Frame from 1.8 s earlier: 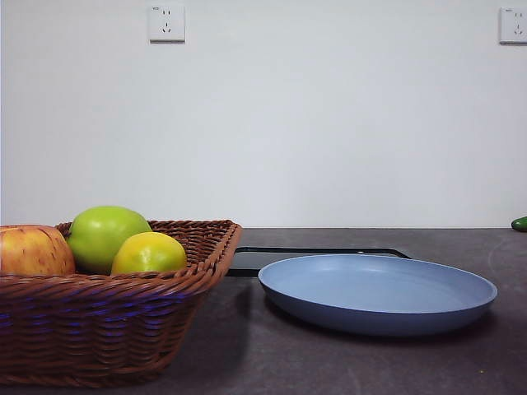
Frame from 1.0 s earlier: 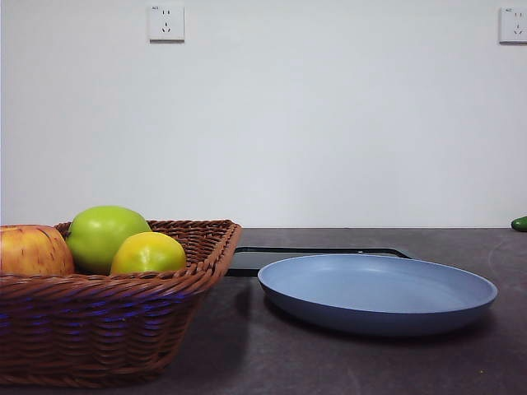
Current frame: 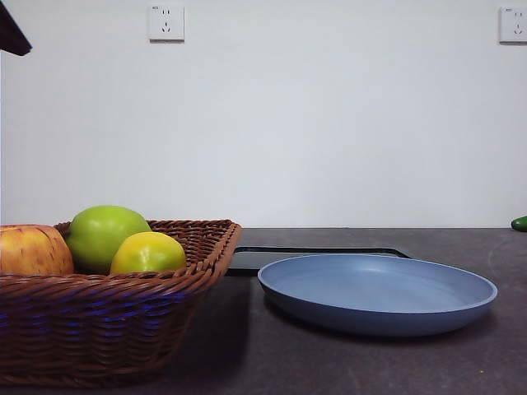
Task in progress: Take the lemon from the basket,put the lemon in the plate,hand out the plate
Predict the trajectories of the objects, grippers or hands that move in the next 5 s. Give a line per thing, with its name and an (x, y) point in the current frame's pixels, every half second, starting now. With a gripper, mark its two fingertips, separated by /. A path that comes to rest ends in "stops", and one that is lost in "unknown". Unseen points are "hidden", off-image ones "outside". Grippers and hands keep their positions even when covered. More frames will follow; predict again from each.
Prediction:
yellow-green lemon: (149, 263) (149, 263) (149, 263) (149, 263) (149, 263) (149, 263) (141, 261) (134, 263) (158, 200) (252, 179) (312, 174)
blue plate: (377, 294) (377, 294) (378, 292) (387, 258) (393, 195) (395, 163) (397, 166) (397, 167) (413, 188) (367, 210) (337, 223)
left gripper: (0, 91)/(29, 51) (24, 70)/(58, 25) (24, 70)/(58, 25) (24, 70)/(58, 24) (37, 96)/(87, 43) (74, 186)/(146, 141) (98, 269)/(177, 251) (102, 270)/(183, 270) (130, 196)/(195, 200) (220, 180)/(293, 179) (278, 177)/(357, 170)
right gripper: outside (481, 216)/(525, 230) (449, 280)/(492, 297) (470, 253)/(489, 264) (480, 196)/(489, 204) (483, 165)/(492, 172) (484, 167)/(493, 174) (485, 168)/(494, 175) (503, 178)/(513, 187) (461, 203)/(472, 210) (434, 218)/(444, 224)

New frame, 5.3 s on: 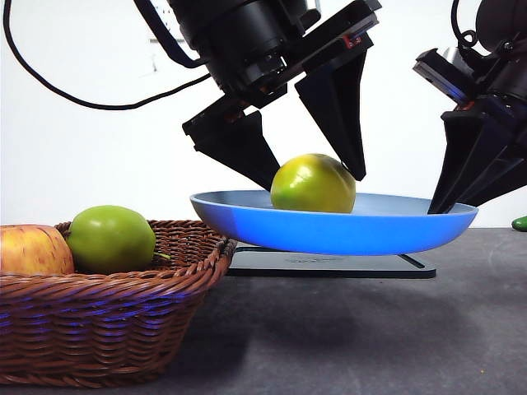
yellow-green lemon: (313, 190) (310, 145) (312, 194) (319, 236) stops
blue plate: (334, 222) (338, 168) (329, 209) (332, 249) stops
left gripper: (280, 190)/(361, 178) (278, 69)/(344, 22) (266, 50)/(330, 0) (275, 41)/(330, 1) (271, 32)/(308, 2) (184, 31)/(224, 0) (112, 7)/(140, 0) (90, 15)/(108, 0) outside outside outside
right gripper: (431, 215)/(442, 221) (425, 159)/(435, 165) (397, 201)/(403, 208) (397, 225)/(407, 231) (412, 112)/(433, 118) (416, 0)/(443, 2) outside (499, 52)/(525, 68) (499, 48)/(525, 64) stops

